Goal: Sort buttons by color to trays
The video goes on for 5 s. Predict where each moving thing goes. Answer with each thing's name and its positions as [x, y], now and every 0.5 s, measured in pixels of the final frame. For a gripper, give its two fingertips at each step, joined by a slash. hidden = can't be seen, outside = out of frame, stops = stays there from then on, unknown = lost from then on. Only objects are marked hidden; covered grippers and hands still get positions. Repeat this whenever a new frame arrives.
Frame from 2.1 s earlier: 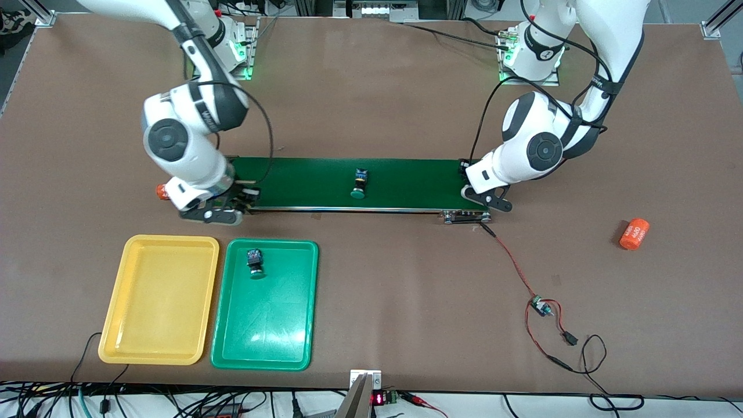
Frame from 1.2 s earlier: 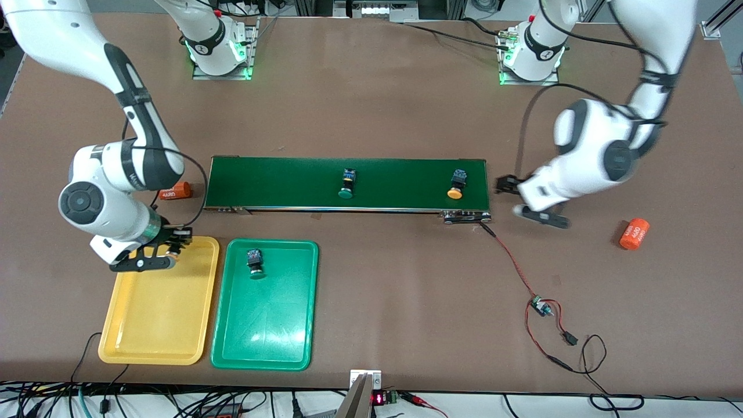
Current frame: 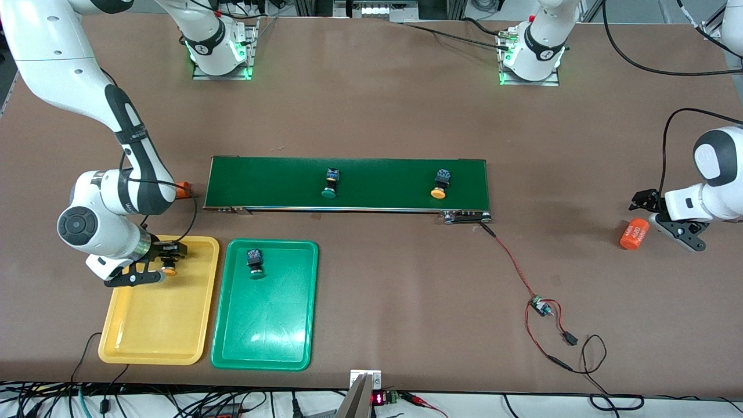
green push button: [331, 183] [324, 183] [317, 183] [309, 183] [302, 183] [295, 183] [288, 183] [281, 183] [273, 183] [266, 183] [261, 183]
yellow push button: [440, 183] [434, 183] [426, 183] [420, 183] [412, 183] [404, 183] [397, 183] [390, 183] [383, 183] [376, 183] [369, 183]
orange cylinder: [634, 233] [634, 233] [634, 233] [634, 233] [634, 233] [634, 233] [633, 234] [632, 235] [623, 228] [585, 218] [542, 212]
robot's left gripper: [632, 208]/[660, 228] [640, 218]/[664, 240] [636, 219]/[659, 240] [636, 215]/[658, 235] [634, 217]/[657, 237] [627, 218]/[649, 239] [617, 223]/[638, 243] [622, 228]/[633, 240] [621, 223]/[632, 236] [581, 205]/[589, 219] [542, 202]/[547, 219]
robot's right gripper: [154, 258]/[181, 255] [157, 245]/[188, 244] [174, 228]/[206, 228] [207, 201]/[241, 203] [227, 184]/[259, 188] [231, 166]/[262, 170] [232, 171]/[263, 175] [238, 175]/[268, 179] [241, 177]/[271, 180] [245, 179]/[274, 183] [252, 183]/[271, 185]

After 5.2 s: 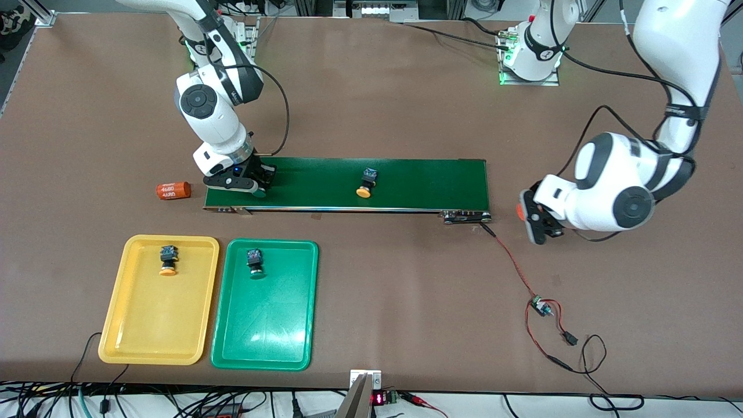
green push button: [260, 183] [259, 184] [233, 197] [204, 215] [186, 231] [179, 244] [174, 256] [205, 261] [232, 266] [241, 272] [241, 274]
yellow push button: [366, 183] [359, 183] [352, 183] [346, 183] [339, 183] [332, 183] [325, 182] [318, 182] [311, 182] [303, 182] [296, 182]
orange cylinder: [527, 210] [486, 202] [469, 190] [457, 182] [453, 183] [449, 183] [443, 182] [436, 182] [429, 182] [421, 182] [414, 182]
robot's left gripper: [529, 200]/[533, 217] [487, 191]/[487, 209] [475, 181]/[473, 198] [463, 177]/[461, 193] [459, 168]/[456, 196] [500, 179]/[504, 212] [553, 209]/[570, 244] [563, 213]/[592, 243] [578, 216]/[617, 232] [589, 214]/[630, 214] [651, 200]/[695, 193]
robot's right gripper: [256, 184]/[267, 185] [255, 186]/[266, 187] [234, 196]/[245, 196] [196, 215]/[208, 215] [187, 229]/[199, 228] [166, 246]/[177, 245] [161, 259]/[173, 257] [193, 268]/[205, 267] [232, 271]/[243, 269] [223, 274]/[246, 270] [215, 271]/[249, 267]

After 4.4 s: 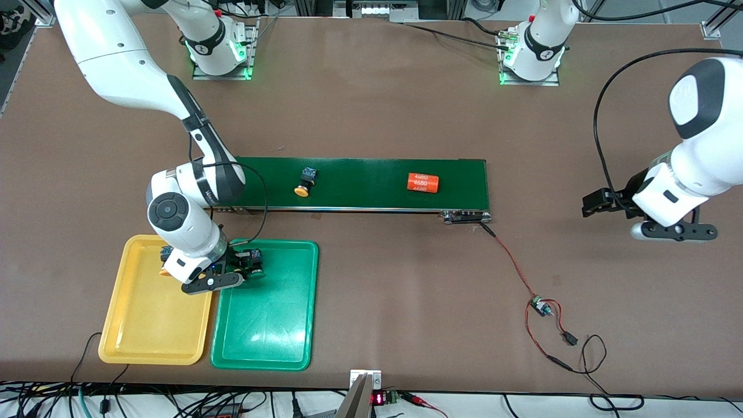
yellow push button: [304, 182] [297, 182] [291, 182] [285, 182] [277, 182] [271, 182] [263, 182] [256, 182] [251, 183] [247, 185] [223, 197]
orange cylinder: [423, 182] [415, 182] [408, 182] [402, 182] [394, 182] [388, 182] [379, 182] [372, 182] [365, 182] [358, 182] [350, 182]
robot's left gripper: [585, 213]/[625, 215] [645, 202]/[689, 196] [660, 194]/[706, 189] [658, 186]/[703, 182] [655, 174]/[699, 170] [652, 172]/[696, 168] [650, 158]/[695, 156] [653, 157]/[699, 156] stops
robot's right gripper: [225, 274]/[244, 270] [216, 274]/[250, 269] [213, 236]/[246, 242] [215, 202]/[245, 213] [223, 178]/[251, 190] [236, 175]/[264, 184] [230, 178]/[260, 185] [233, 179]/[262, 186] [243, 183]/[259, 187] [242, 185]/[255, 188] [217, 196]/[230, 198]

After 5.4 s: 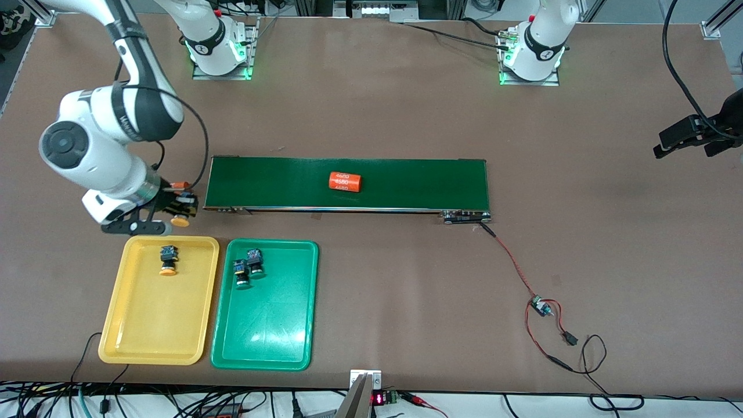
yellow push button: [181, 211] [170, 236] [173, 251] [177, 262] [175, 267] [181, 269] [188, 271] stops
orange cylinder: [345, 181] [337, 181] [330, 181] [322, 181] [314, 181] [307, 181] [300, 181] [294, 181] [286, 181] [279, 180] [273, 180]
robot's right gripper: [177, 214]/[192, 214] [164, 238]/[179, 238] [172, 257]/[186, 256] [175, 266]/[189, 265] [169, 271]/[184, 270] [174, 274]/[189, 273] [166, 276]/[193, 274] [167, 275]/[198, 272] [160, 256]/[195, 255] [128, 220]/[168, 219] [89, 167]/[134, 169]

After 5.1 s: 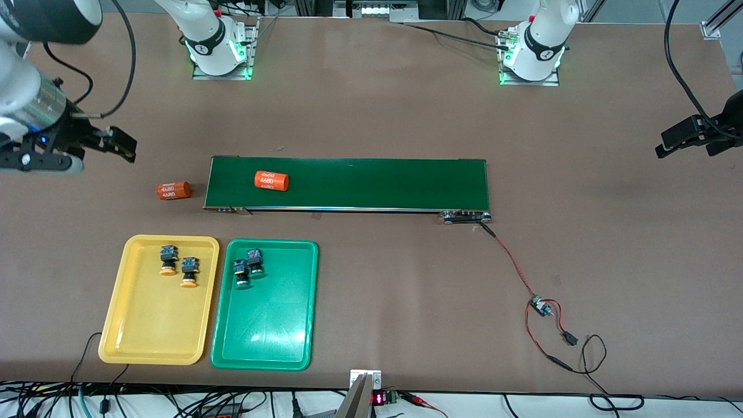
orange cylinder: [272, 180] [265, 180] [258, 180] [252, 180] [245, 180] [238, 180] [231, 180] [223, 180] [216, 179] [209, 179] [200, 179]
robot's right gripper: [85, 156]/[131, 158] [89, 136]/[134, 139] [78, 140]/[123, 142] [59, 138]/[103, 141] [59, 137]/[103, 140] [54, 135]/[101, 138] [55, 135]/[101, 137] [56, 135]/[102, 137] [69, 139]/[112, 139] [82, 141]/[125, 139] [99, 142]/[142, 138]

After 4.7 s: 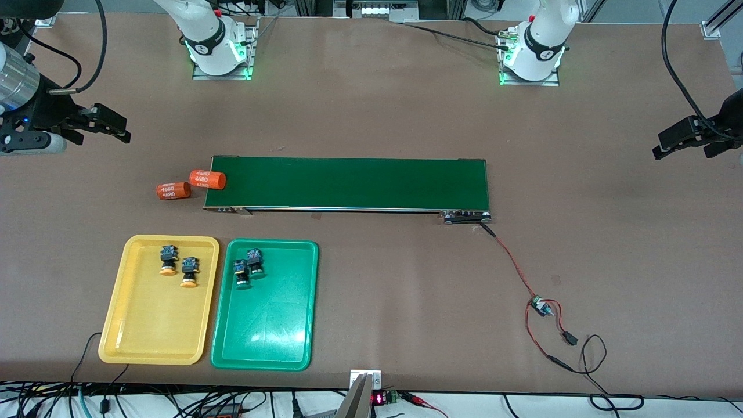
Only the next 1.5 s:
robot's right gripper: [84, 141]/[127, 140] [103, 142]/[146, 138] stops

